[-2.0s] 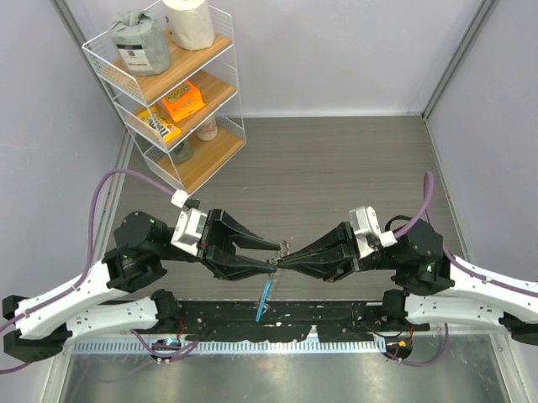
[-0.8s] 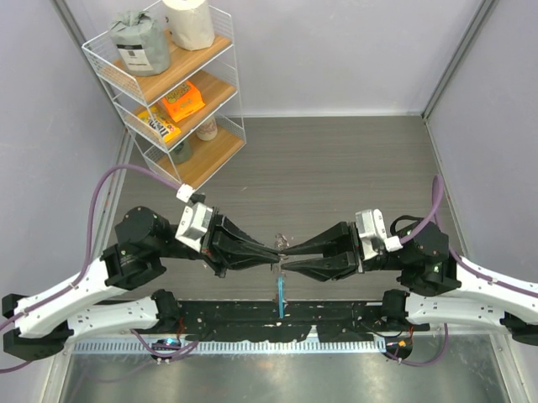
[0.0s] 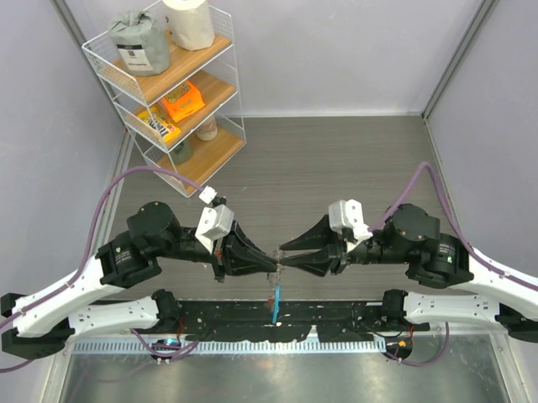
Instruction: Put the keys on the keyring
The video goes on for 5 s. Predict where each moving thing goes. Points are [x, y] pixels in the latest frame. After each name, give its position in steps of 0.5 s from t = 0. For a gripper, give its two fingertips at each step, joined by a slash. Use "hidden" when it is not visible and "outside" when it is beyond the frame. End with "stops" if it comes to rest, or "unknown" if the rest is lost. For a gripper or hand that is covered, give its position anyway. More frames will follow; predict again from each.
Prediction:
metal keyring with blue handle: [277, 285] [282, 286] [282, 281] [279, 282] [283, 281] [293, 275] [296, 272] [296, 270] [301, 271] [309, 272] [310, 270]
key with red tag: [271, 302] [284, 307] [283, 302] [274, 302] [278, 300] [289, 297] [291, 295] [290, 293] [299, 295] [312, 297] [308, 292]
key with black tag: [271, 274] [271, 275] [273, 272] [273, 272] [276, 271] [287, 264] [291, 260] [290, 259] [294, 261] [300, 265] [300, 262]
robot's left gripper: [277, 266]/[277, 266] [277, 267]/[277, 267] [278, 266]/[278, 266] [279, 264]/[279, 264] [281, 263]/[281, 263] [273, 251]/[272, 265] [277, 244]/[275, 258] [289, 244]/[288, 257] [291, 254]/[291, 256] [297, 260]/[297, 260] [300, 261]/[298, 265]
robot's right gripper: [281, 260]/[280, 248] [281, 262]/[281, 253] [286, 266]/[286, 255] [280, 266]/[280, 259] [284, 264]/[284, 263] [295, 260]/[295, 260] [297, 251]/[297, 251] [296, 251]/[296, 251] [299, 251]/[299, 250] [303, 249]/[303, 248] [305, 250]/[305, 250]

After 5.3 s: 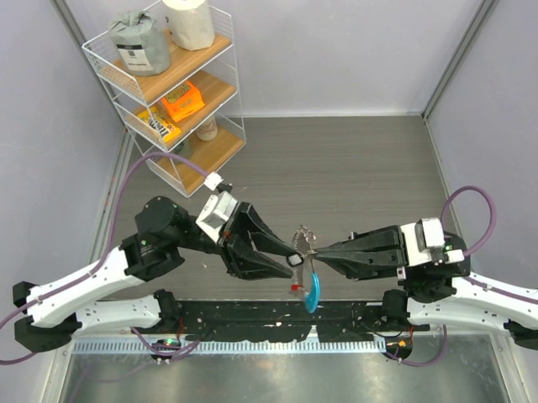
metal keyring with blue handle: [308, 269] [308, 272] [307, 274] [303, 273] [299, 272] [301, 265] [299, 262] [297, 267] [291, 274] [288, 277] [288, 278]
key with red tag: [297, 290] [295, 294] [305, 299] [299, 300] [289, 299] [295, 288] [288, 286] [286, 290] [283, 297] stops
key with black tag: [297, 259] [303, 260] [296, 260] [295, 260] [295, 259] [294, 255] [294, 254] [291, 258] [284, 266] [280, 270] [280, 273]
robot's left gripper: [296, 256]/[291, 273] [280, 246]/[276, 266] [295, 245]/[289, 264] [294, 246]/[290, 261] [297, 249]/[295, 255] [297, 246]/[297, 246] [297, 243]/[297, 243] [295, 249]/[295, 249] [287, 257]/[287, 257] [285, 264]/[285, 264] [284, 266]/[284, 266]
robot's right gripper: [311, 251]/[311, 250] [314, 252]/[314, 251] [304, 250]/[304, 249] [301, 246]/[301, 245] [300, 245]/[300, 245] [301, 245]/[301, 244] [302, 248]/[302, 241] [330, 244]/[330, 226] [305, 254]/[306, 238] [297, 267]/[297, 252] [287, 268]/[286, 256]

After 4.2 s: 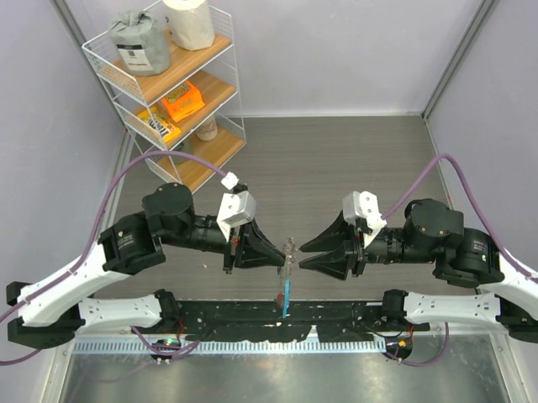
metal keyring with blue handle: [288, 277] [288, 278] [288, 279] [292, 281] [293, 279] [296, 280] [300, 281] [288, 276] [288, 275] [296, 277] [301, 276]
key with red tag: [280, 300] [282, 298] [284, 296] [285, 301] [281, 302] [286, 303] [296, 304] [277, 295] [276, 294] [291, 299] [301, 298]
key with black tag: [280, 269] [280, 271] [280, 274] [287, 269] [292, 262] [293, 263] [293, 267] [285, 260] [286, 265] [289, 268] [292, 269]
robot's left gripper: [284, 261]/[284, 261] [285, 265]/[285, 265] [284, 267]/[284, 267] [285, 263]/[285, 266] [289, 256]/[288, 262] [291, 253]/[289, 265] [288, 249]/[286, 266] [289, 252]/[287, 266] [287, 254]/[285, 267] [287, 258]/[286, 263] [289, 261]/[288, 262]
robot's right gripper: [300, 263]/[300, 249] [291, 268]/[291, 254] [287, 264]/[287, 263] [294, 262]/[294, 261] [297, 257]/[297, 256] [299, 258]/[299, 257] [298, 260]/[298, 259] [290, 258]/[290, 258] [290, 255]/[290, 255] [295, 255]/[295, 254] [295, 255]/[295, 254]

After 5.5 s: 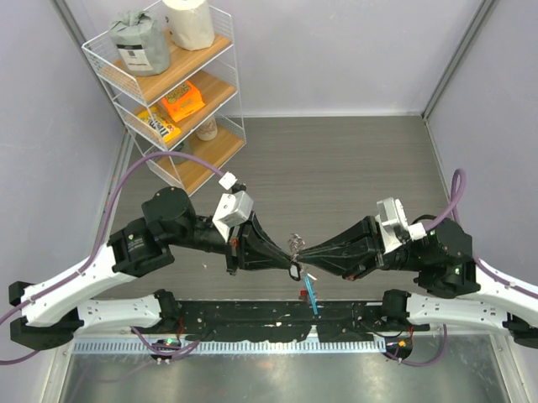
metal keyring with blue handle: [304, 274] [304, 273] [305, 268] [299, 271] [299, 272] [297, 274] [295, 269] [292, 267] [289, 269] [283, 271] [283, 274]
key with red tag: [303, 295] [302, 298] [306, 290] [292, 294] [299, 296] [297, 299] [290, 293] [279, 290] [275, 288] [269, 290] [274, 296]
key with black tag: [295, 269] [297, 268] [297, 264] [289, 257] [288, 259] [288, 256] [287, 259] [286, 261] [283, 264] [279, 265] [279, 267]
robot's left gripper: [291, 263]/[291, 263] [292, 262]/[292, 262] [294, 261]/[294, 261] [283, 246]/[280, 267] [281, 236]/[279, 262] [289, 243]/[288, 257] [291, 250]/[291, 250] [291, 251]/[291, 251] [288, 256]/[288, 256] [281, 258]/[281, 258] [283, 261]/[283, 261]
robot's right gripper: [294, 254]/[294, 253] [297, 249]/[297, 248] [299, 248]/[299, 247] [307, 249]/[307, 249] [294, 250]/[294, 250] [294, 249]/[294, 248] [296, 247]/[296, 247] [296, 250]/[296, 246] [321, 250]/[321, 233] [302, 260]/[302, 247] [297, 267]/[297, 255]

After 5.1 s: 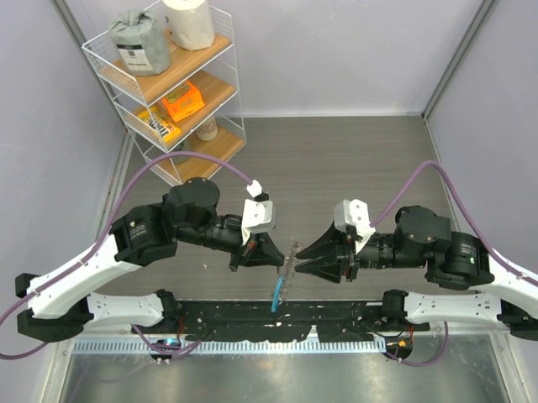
metal keyring with blue handle: [285, 275] [280, 280] [277, 285] [281, 288] [289, 285] [300, 280] [294, 280] [300, 278] [294, 263] [289, 247] [303, 246]
key with red tag: [278, 298] [269, 297] [268, 301] [273, 305] [285, 305] [301, 302] [289, 304] [302, 303] [292, 287] [281, 270] [300, 271]
key with black tag: [279, 268] [278, 270] [277, 271] [282, 271] [286, 268] [290, 264] [289, 262] [290, 260] [286, 249] [287, 238] [299, 232]
robot's left gripper: [283, 262]/[283, 262] [283, 264]/[283, 264] [282, 266]/[282, 266] [283, 259]/[282, 270] [286, 257]/[284, 271] [286, 261]/[285, 267] [288, 263]/[287, 266] [289, 264]/[288, 267] [290, 259]/[289, 265] [260, 237]/[262, 254] [250, 242]/[254, 257]
robot's right gripper: [293, 267]/[294, 256] [287, 267]/[287, 258] [284, 264]/[284, 263] [289, 265]/[290, 265] [290, 264]/[290, 263] [294, 262]/[294, 261] [292, 259]/[292, 259] [291, 254]/[291, 254] [289, 245]/[289, 244] [291, 229]/[291, 229] [307, 219]/[308, 219]

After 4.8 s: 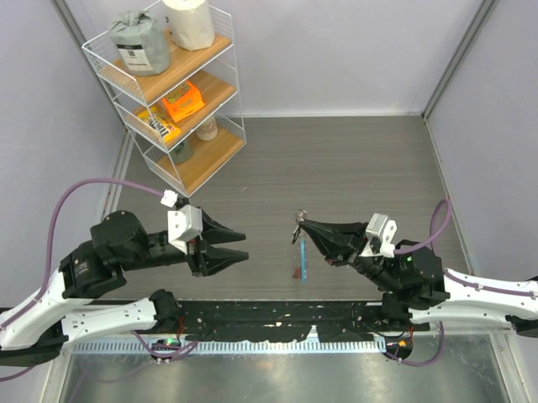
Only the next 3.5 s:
metal keyring with blue handle: [302, 246] [306, 247] [306, 255] [295, 244] [292, 239] stops
key with red tag: [298, 273] [303, 268] [305, 269] [296, 253] [293, 248] stops
key with black tag: [296, 233] [303, 230] [300, 231] [278, 215] [272, 211] stops
robot's left gripper: [248, 238]/[251, 254] [249, 244]/[252, 258] [249, 247]/[252, 261] [239, 245]/[243, 259] [220, 241]/[227, 259] [200, 224]/[220, 254] [209, 210]/[234, 237] [207, 207]/[233, 232]
robot's right gripper: [301, 221]/[301, 220] [311, 226]/[311, 226] [304, 230]/[304, 230] [278, 206]/[281, 205] [261, 194]/[284, 183] [281, 176]/[311, 165] [334, 177]/[368, 173] [335, 186]/[367, 179]

